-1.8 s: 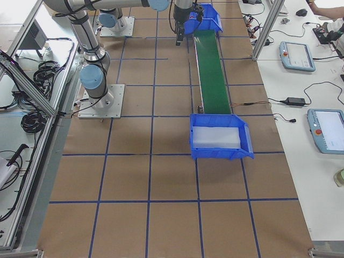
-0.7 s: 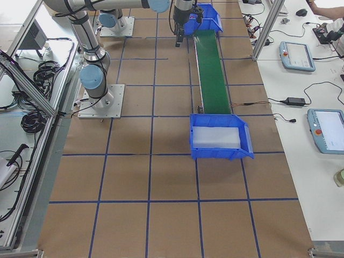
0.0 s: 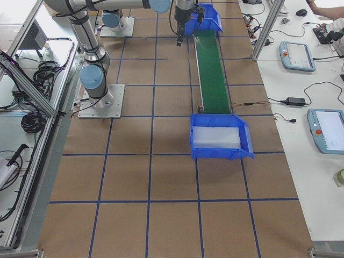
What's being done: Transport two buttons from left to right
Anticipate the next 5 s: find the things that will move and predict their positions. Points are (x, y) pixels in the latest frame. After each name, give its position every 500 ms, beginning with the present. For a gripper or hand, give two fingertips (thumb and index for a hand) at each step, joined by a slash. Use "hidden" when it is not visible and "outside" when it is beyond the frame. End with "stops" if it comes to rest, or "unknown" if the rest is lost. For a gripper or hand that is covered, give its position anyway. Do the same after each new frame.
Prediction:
robot's left gripper: outside outside/(190, 3) (200, 12)/(191, 14) (197, 18)/(188, 19) (195, 20)/(187, 21) (195, 20)/(189, 21) (195, 21)/(189, 21) (196, 22)/(189, 22) (194, 23)/(191, 23) (198, 17)/(194, 18) (202, 7)/(200, 9)

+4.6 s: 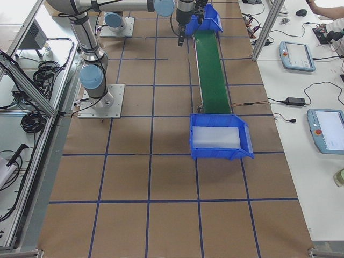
red push button: hidden hidden hidden (203, 33) (203, 35) (202, 39) (202, 40) (202, 41) (203, 43) stops
robot's left gripper: (199, 14)/(196, 15) (203, 8)/(201, 10) (206, 18)/(206, 21) (206, 31)/(207, 33) (205, 34)/(206, 36) (205, 35)/(206, 38) (205, 24)/(206, 31) (206, 5)/(204, 12) (209, 6)/(203, 11) (208, 16)/(199, 18) (206, 20)/(197, 21)

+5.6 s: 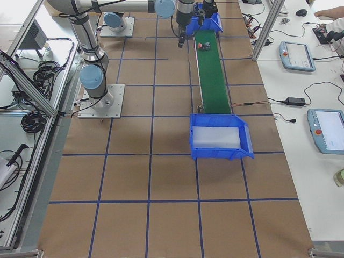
red push button: (204, 47) (204, 48) (204, 49) (204, 51) (205, 52) (205, 53) (205, 54) (206, 56) (206, 57) (206, 58) (206, 60)
yellow push button: hidden hidden hidden (204, 25) (204, 32) (204, 37) (204, 38) (204, 39) (205, 40) stops
robot's left gripper: (203, 22)/(199, 23) (206, 11)/(203, 14) (207, 13)/(206, 16) (207, 29)/(207, 32) (206, 34)/(206, 38) (206, 18)/(206, 25) outside/(190, 5) outside stops

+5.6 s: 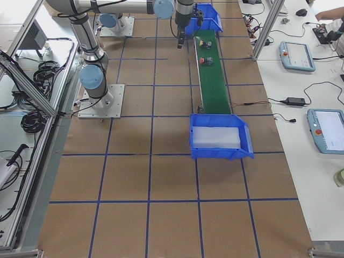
red push button: (206, 61) (207, 63) (207, 64) (207, 65) (207, 67) (207, 68) (208, 69) (208, 71) (208, 72) (211, 74) (218, 81)
yellow push button: (205, 44) (206, 45) (206, 47) (206, 48) (206, 49) (206, 50) (206, 51) hidden hidden hidden hidden
human hand: outside outside outside (318, 9)/(315, 6) (313, 12)/(309, 9) (308, 16)/(303, 13) (305, 18)/(299, 15) outside outside outside outside
robot's right gripper: (179, 37)/(179, 48) (179, 37)/(179, 48) (179, 37)/(179, 48) (179, 37)/(180, 48) (185, 41)/(185, 52) (195, 52)/(196, 63) (201, 62)/(202, 72) (204, 65)/(205, 76) (204, 68)/(205, 78) (208, 72)/(209, 76) (216, 78)/(216, 82)

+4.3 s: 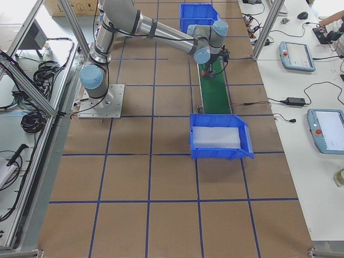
red push button: (209, 73) (216, 77) (222, 91) (224, 109) (222, 130) (219, 137) (216, 140) stops
yellow push button: hidden hidden hidden hidden (208, 61) (208, 62) (209, 64) (209, 65) (209, 66) (210, 68) (210, 69)
robot's right gripper: (206, 72)/(206, 76) (213, 76)/(214, 80) (221, 86)/(223, 90) (220, 112)/(222, 117) (218, 130)/(220, 135) (219, 136)/(220, 141) (219, 133)/(221, 142) (222, 113)/(227, 126) (217, 73)/(222, 84) (213, 62)/(216, 73) (212, 60)/(213, 69)

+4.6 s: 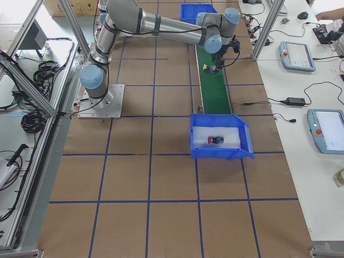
yellow push button: (210, 68) (210, 70) (210, 71) (211, 71) (216, 83) (222, 95) (227, 108) (226, 119) (226, 128) (226, 130) (227, 132)
robot's right gripper: (213, 62)/(216, 72) (213, 61)/(214, 70) (214, 70)/(214, 77) (215, 72)/(215, 76) (219, 72)/(220, 76) (227, 87)/(228, 92) (233, 106)/(235, 113) (231, 120)/(234, 126) (231, 127)/(234, 133) (231, 130)/(233, 137) (232, 130)/(234, 137)

